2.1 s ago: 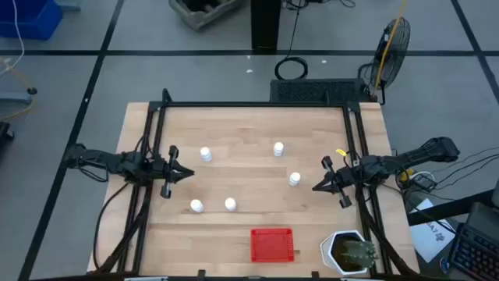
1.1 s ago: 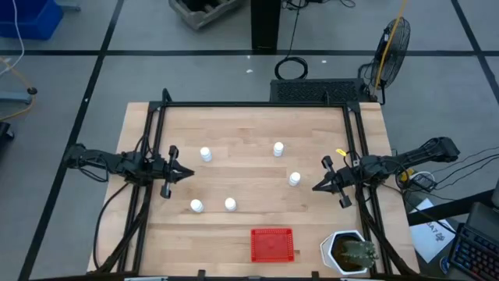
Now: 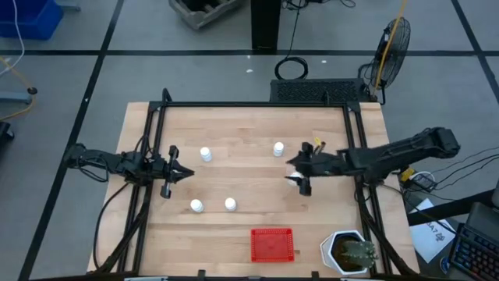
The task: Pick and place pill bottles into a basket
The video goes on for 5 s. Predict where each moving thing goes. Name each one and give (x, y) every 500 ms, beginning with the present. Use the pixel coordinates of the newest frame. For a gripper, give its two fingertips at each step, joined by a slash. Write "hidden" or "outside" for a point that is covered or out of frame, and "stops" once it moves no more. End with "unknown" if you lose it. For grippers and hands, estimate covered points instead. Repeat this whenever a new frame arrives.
white pill bottle: (294, 179) (294, 179) (294, 179) (295, 178) (294, 182) (290, 188) (287, 219) (277, 239) (273, 245) (277, 246) (280, 246)
robot's right gripper: (285, 174)/(286, 161) (294, 174)/(298, 158) (288, 177)/(294, 162) (291, 180)/(297, 165) (292, 180)/(296, 171) (287, 192)/(288, 184) (287, 223)/(283, 215) (283, 244)/(276, 237) (276, 253)/(268, 248) (281, 254)/(274, 247) (285, 251)/(278, 244)

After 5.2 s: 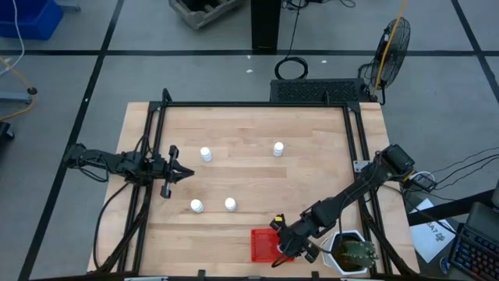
white pill bottle: (278, 149) (278, 149) (278, 149) (278, 149) hidden hidden hidden (279, 149) (278, 171) (278, 192) (281, 218)
robot's right gripper: (286, 252)/(280, 245) (286, 256)/(279, 248) (286, 260)/(275, 249) (266, 222)/(262, 208) (264, 144)/(271, 135) (270, 139)/(278, 131) (275, 146)/(283, 138) (275, 153)/(282, 145) (275, 154)/(278, 149) (274, 177)/(275, 170) (286, 235)/(281, 226)

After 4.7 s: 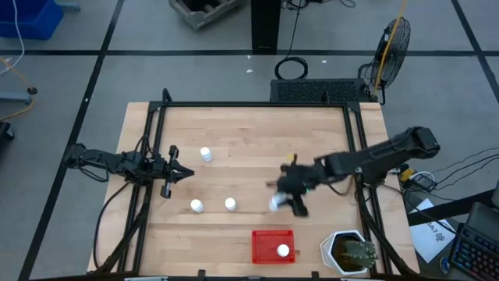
white pill bottle: (278, 201) (284, 229) (285, 232) (288, 237) (283, 238) hidden hidden hidden (284, 236) stops
robot's right gripper: (278, 205)/(276, 197) (286, 232)/(282, 223) (287, 236)/(283, 228) (292, 239)/(287, 232) (286, 240)/(280, 233) (285, 242)/(279, 236) (286, 241)/(280, 234) (287, 242)/(278, 232) (282, 234)/(274, 222) (292, 197)/(291, 197) (324, 182)/(324, 182)

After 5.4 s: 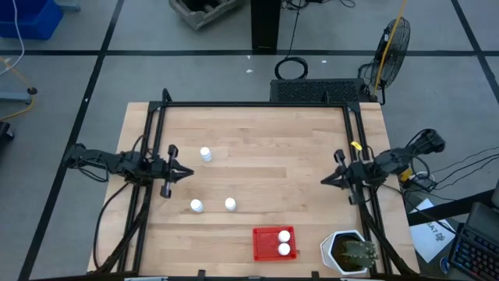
white pill bottle: (231, 205) (231, 205) (231, 205) (231, 205) (231, 205) hidden hidden hidden (247, 219) (259, 228) (265, 235)
robot's left gripper: (194, 173)/(194, 174) (190, 168)/(189, 170) (181, 159)/(180, 161) (247, 195)/(247, 196) (237, 186)/(239, 196) (232, 192)/(235, 210) (229, 195)/(233, 210) (234, 205)/(236, 213) (244, 213)/(245, 222) (259, 222)/(259, 232) (263, 228)/(263, 239)

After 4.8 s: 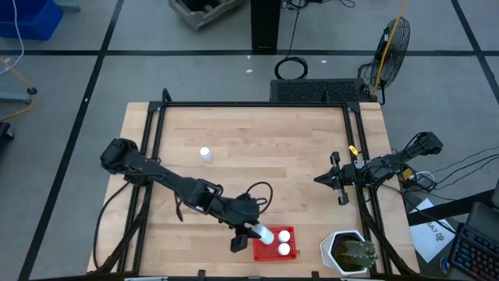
white pill bottle: (264, 233) (268, 238) (271, 242) hidden hidden hidden (268, 240) (267, 238) (267, 240) (266, 242) hidden
robot's left gripper: (262, 227)/(261, 236) (268, 234)/(267, 244) (269, 234)/(269, 244) (267, 239)/(266, 249) (267, 228)/(267, 237) (265, 231)/(265, 240) (259, 232)/(258, 241) (258, 231)/(258, 241) (261, 238)/(261, 247) (263, 232)/(263, 248) (262, 232)/(262, 247)

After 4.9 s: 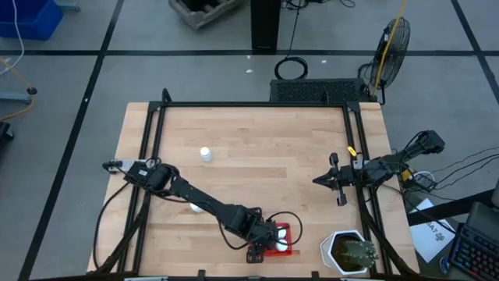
white pill bottle: (281, 244) (272, 245) (268, 248) (263, 249) (260, 250) (260, 250) (260, 250) hidden hidden hidden (260, 250)
white pill bottle: (280, 233) hidden (277, 237) (276, 245) stops
red plastic basket: (269, 240) (265, 238) (264, 243) (261, 249) stops
robot's left gripper: (262, 231)/(262, 247) (259, 234)/(261, 248) (259, 238)/(260, 251) (263, 240)/(263, 240) (261, 237)/(261, 238) (250, 231)/(250, 231) (248, 236)/(248, 238) (257, 242)/(259, 244) (257, 242)/(260, 244) (245, 247)/(254, 251) (245, 245)/(253, 251)

